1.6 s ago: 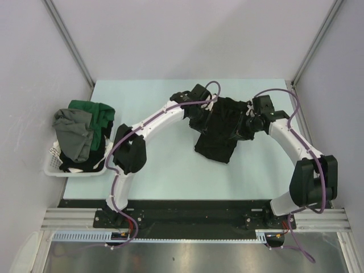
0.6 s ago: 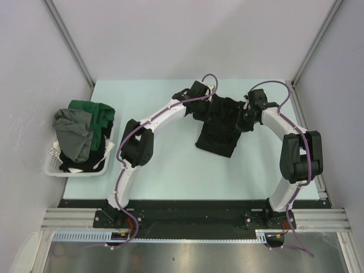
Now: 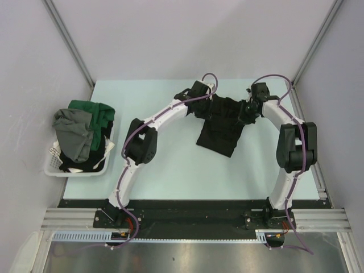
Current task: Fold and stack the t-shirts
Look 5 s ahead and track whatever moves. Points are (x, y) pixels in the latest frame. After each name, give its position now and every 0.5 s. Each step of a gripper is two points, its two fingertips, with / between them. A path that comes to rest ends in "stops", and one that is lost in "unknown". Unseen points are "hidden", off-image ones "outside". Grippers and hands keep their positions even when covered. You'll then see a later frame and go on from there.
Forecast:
robot's left gripper: (211, 119)/(211, 119) (205, 117)/(209, 117) (188, 134)/(192, 135) (192, 136)/(195, 137) (195, 138)/(199, 138) (193, 138)/(197, 139) (193, 139)/(196, 140) (192, 139)/(196, 140) (193, 139)/(196, 140) (197, 143)/(201, 143) (197, 142)/(203, 143)
robot's right gripper: (236, 124)/(236, 124) (233, 122)/(243, 124) (239, 114)/(251, 118) (234, 140)/(247, 144) (233, 146)/(245, 151) (227, 148)/(238, 153) (227, 153)/(235, 155) (227, 154)/(231, 155) (227, 154)/(227, 154) (229, 154)/(229, 154) (232, 154)/(232, 154)

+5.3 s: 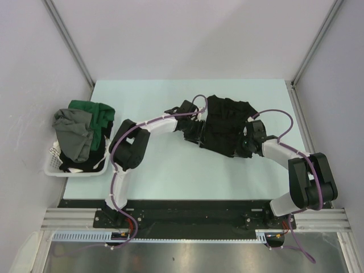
black t-shirt: (226, 125) (226, 125) (225, 128) (223, 132) (222, 127) (222, 126) (223, 125) (223, 120) stops
robot's left gripper: (199, 143)/(205, 144) (206, 145)/(207, 145) (205, 150)/(205, 150) (200, 152)/(200, 152) (203, 126)/(203, 126) (206, 119)/(206, 119) (207, 115)/(207, 115) (206, 104)/(206, 104) (202, 107)/(205, 107) (194, 107)/(197, 107) (180, 116)/(183, 116)
robot's right gripper: (233, 154)/(233, 154) (233, 155)/(233, 155) (236, 154)/(236, 154) (235, 157)/(235, 157) (240, 132)/(240, 132) (242, 121)/(242, 121) (242, 116)/(242, 116) (241, 107)/(241, 107) (241, 105)/(246, 107) (243, 100)/(248, 101) (226, 104)/(229, 104)

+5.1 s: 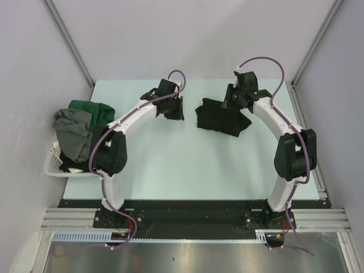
black t-shirt: (222, 117) (222, 117) (222, 117) (222, 117) (222, 117) (227, 120) (235, 127) stops
robot's right gripper: (223, 106)/(227, 106) (227, 120)/(234, 121) (239, 122)/(248, 124) (234, 126)/(242, 128) (237, 125)/(237, 125) (247, 129)/(247, 129) (251, 143)/(251, 143) (252, 130)/(257, 131) (252, 127)/(257, 128) (255, 132)/(260, 134) (240, 118)/(244, 119)

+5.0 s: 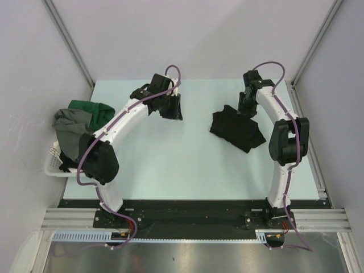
black t-shirt: (237, 129) (237, 129) (237, 129) (237, 129) (237, 129) (237, 129) (237, 129) (239, 131) (251, 139) (265, 153) (269, 156)
robot's left gripper: (178, 119)/(182, 119) (177, 123)/(181, 123) (176, 123)/(180, 123) (176, 123)/(180, 123) (176, 123)/(180, 124) (176, 123)/(180, 123) (176, 123)/(179, 123) (176, 123)/(180, 124) (177, 126)/(180, 127) stops
robot's right gripper: (239, 118)/(244, 119) (230, 127)/(234, 127) (230, 123)/(237, 124) (253, 120)/(262, 122) (253, 123)/(262, 126) (253, 127)/(262, 130) (253, 128)/(253, 128) (256, 130)/(256, 130) (270, 147)/(270, 147) (286, 162)/(286, 162) (301, 170)/(301, 170)

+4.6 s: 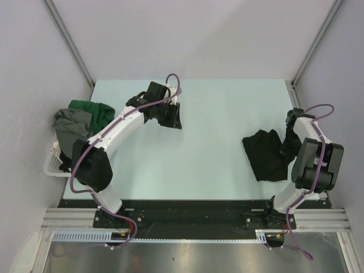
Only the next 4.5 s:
black t-shirt: (267, 155) (270, 156) (272, 156) (276, 152) (282, 142) (282, 138) stops
robot's left gripper: (178, 127)/(181, 128) (178, 126)/(181, 126) (178, 126)/(181, 126) (178, 126)/(181, 126) (178, 128)/(181, 128) (177, 128)/(181, 128) (178, 128)/(182, 129) (179, 131)/(182, 131) (176, 131)/(179, 131) (155, 124)/(166, 124)
robot's right gripper: (288, 163)/(288, 163) (302, 171)/(302, 171) (291, 161)/(291, 161) (295, 155)/(295, 155) (304, 133)/(304, 133) (293, 126)/(296, 127) (285, 121)/(302, 125) (273, 82)/(293, 89) (211, 106)/(231, 104) (209, 104)/(229, 102)

